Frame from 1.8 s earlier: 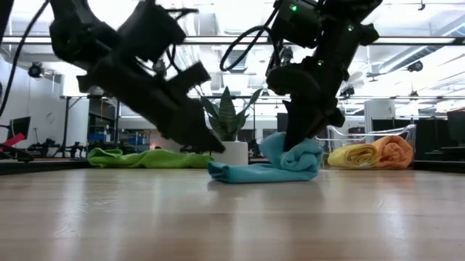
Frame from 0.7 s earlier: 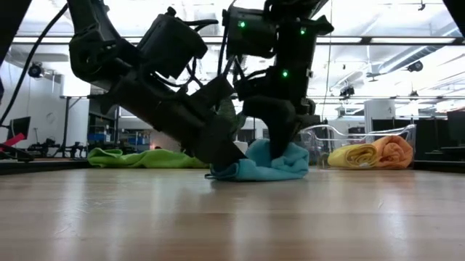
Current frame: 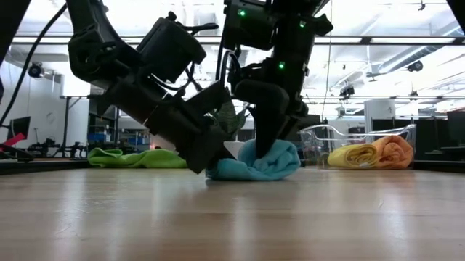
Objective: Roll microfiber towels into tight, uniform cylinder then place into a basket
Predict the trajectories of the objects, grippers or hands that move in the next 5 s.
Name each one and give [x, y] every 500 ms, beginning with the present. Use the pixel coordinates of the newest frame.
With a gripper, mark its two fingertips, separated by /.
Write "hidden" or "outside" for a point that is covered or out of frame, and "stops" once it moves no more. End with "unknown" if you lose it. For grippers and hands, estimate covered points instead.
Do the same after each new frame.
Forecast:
blue microfiber towel: [258, 163] [255, 161] [252, 159] [250, 158] [247, 159] [242, 159] [239, 159] [238, 159] [236, 158] [236, 158] [235, 162]
robot's left gripper: [239, 170]/[239, 170] [235, 174]/[235, 174] [235, 175]/[235, 175] [231, 175]/[231, 175] [214, 161]/[214, 161] [211, 162]/[211, 162] [218, 131]/[218, 131] [234, 139]/[234, 139] [228, 161]/[228, 161] stops
robot's right gripper: [262, 154]/[269, 153] [257, 147]/[263, 147] [251, 142]/[254, 141] [251, 138]/[252, 137] [252, 139]/[253, 137] [241, 140]/[242, 140] [232, 144]/[232, 144] [232, 145]/[233, 144] [230, 123]/[231, 125] [248, 109]/[254, 116] [231, 140]/[236, 145]

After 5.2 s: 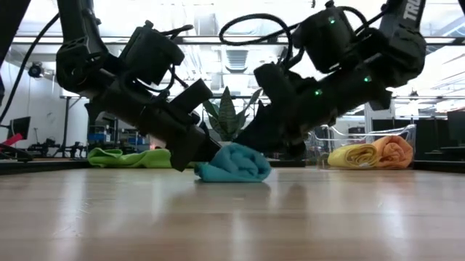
robot's left gripper: [231, 160]/[231, 160] [221, 161]/[221, 161] [223, 115]/[223, 115] [249, 147]/[249, 147] [250, 167]/[250, 167] [235, 170]/[235, 170] [205, 156]/[205, 156] [212, 138]/[212, 138] [217, 178]/[217, 178] [214, 181]/[214, 181] [213, 182]/[213, 182]
robot's right gripper: [231, 149]/[233, 150] [231, 172]/[231, 173] [231, 173]/[231, 173] [230, 173]/[230, 173] [230, 173]/[230, 173] [231, 174]/[231, 174] [232, 176]/[232, 176] [231, 175]/[231, 175] [230, 172]/[230, 172] [272, 125]/[277, 130] [256, 152]/[272, 171]

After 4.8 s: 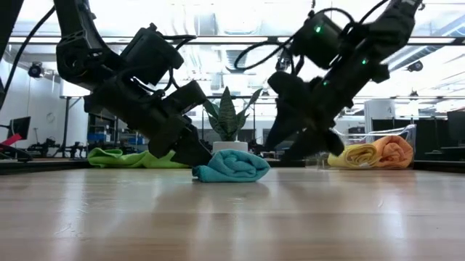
blue microfiber towel: [232, 167] [232, 167] [231, 164] [267, 149] [307, 126] [319, 99] [321, 119] [323, 139] [324, 151] [322, 152] [321, 153]
robot's left gripper: [213, 182]/[213, 182] [213, 182]/[213, 182] [212, 184]/[212, 184] [209, 166]/[209, 166] [209, 111]/[209, 111] [213, 121]/[213, 121] [213, 121]/[213, 121] [211, 124]/[211, 124] stops
robot's right gripper: [267, 149]/[281, 161] [240, 149]/[256, 173] [229, 149]/[242, 168] [245, 165]/[246, 166] [308, 117]/[308, 117] [321, 91]/[321, 91] [325, 118]/[326, 118] [318, 142]/[318, 142] [328, 147]/[328, 147] [322, 151]/[326, 152] [318, 144]/[329, 146]

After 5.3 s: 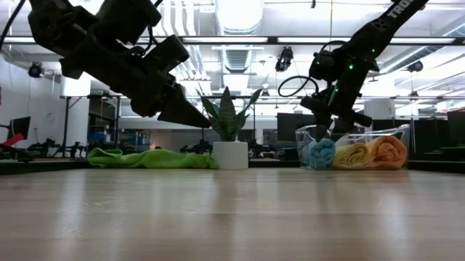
blue microfiber towel: [320, 154] [314, 153] [309, 153] [306, 152] [305, 152] [306, 152] [311, 152] [315, 152] stops
clear plastic basket: [353, 147] [349, 147] [346, 147] [343, 147] [342, 147] [343, 147] [348, 147] [352, 147] stops
rolled yellow towel: [351, 157] [346, 157] [341, 157] [337, 157] [336, 157] [337, 157] [344, 156] [351, 156] stops
rolled orange towel: [387, 152] [383, 152] [379, 152] [376, 152] [375, 152] [375, 152] [381, 152] [387, 152] stops
robot's left gripper: [210, 125]/[210, 125] [208, 127]/[208, 127] [210, 126]/[210, 126] [208, 128]/[208, 128] [208, 128]/[208, 128] [210, 126]/[210, 126] [210, 126]/[210, 126] [191, 97]/[191, 97] [200, 134]/[197, 143] [203, 149]/[200, 158] [189, 157]/[188, 163]
robot's right gripper: [317, 142]/[328, 144] [335, 133]/[341, 133] [323, 146]/[323, 146] [305, 151]/[305, 151] [301, 116]/[301, 116] [275, 124]/[275, 124] [297, 128]/[297, 128] [291, 72]/[291, 72] [309, 66]/[309, 66] stops

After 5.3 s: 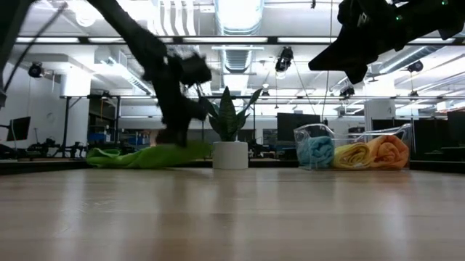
green microfiber towel: [150, 156] [202, 94] [192, 109] [204, 112] [204, 129] [202, 136] [203, 137] [211, 113] [220, 82] [182, 100] [218, 98]
robot's left gripper: [185, 150]/[185, 150] [199, 42]/[199, 42] [193, 57]/[193, 57] [217, 37]/[217, 37] [208, 81]/[208, 81] [212, 99]/[212, 99] [222, 96]/[222, 96] [219, 94]/[219, 94] [213, 14]/[213, 14] [201, 3]/[201, 3] outside
robot's right gripper: [309, 67]/[309, 67] [304, 59]/[304, 59] [287, 63]/[287, 63] [284, 71]/[286, 74] [268, 76]/[264, 69] [248, 76]/[245, 63] [241, 91]/[238, 77] [243, 88]/[243, 87] [274, 43]/[274, 43] [282, 19]/[282, 19] [282, 38]/[282, 38]

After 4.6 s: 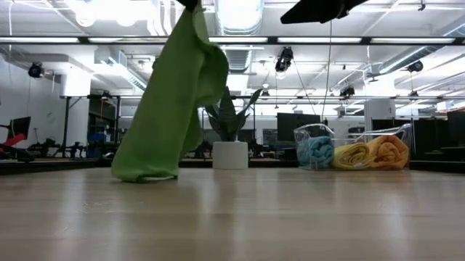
green microfiber towel: [171, 106] [230, 96] [161, 117] [178, 105] [190, 117] [192, 114] [190, 112] [188, 111] [187, 110] [188, 110] [187, 127]
robot's left gripper: [200, 11]/[200, 11] [206, 7]/[206, 7] [193, 14]/[193, 14] outside outside outside outside outside outside outside [197, 22]/[197, 22]
robot's right gripper: [282, 20]/[282, 20] [285, 46]/[285, 46] [276, 68]/[277, 67] [265, 90]/[261, 90] [272, 94]/[265, 96] [261, 122]/[258, 121] [275, 153]/[269, 147] [259, 172]/[254, 162] [265, 178]/[260, 170] [261, 173]/[261, 172] [272, 154]/[272, 154]

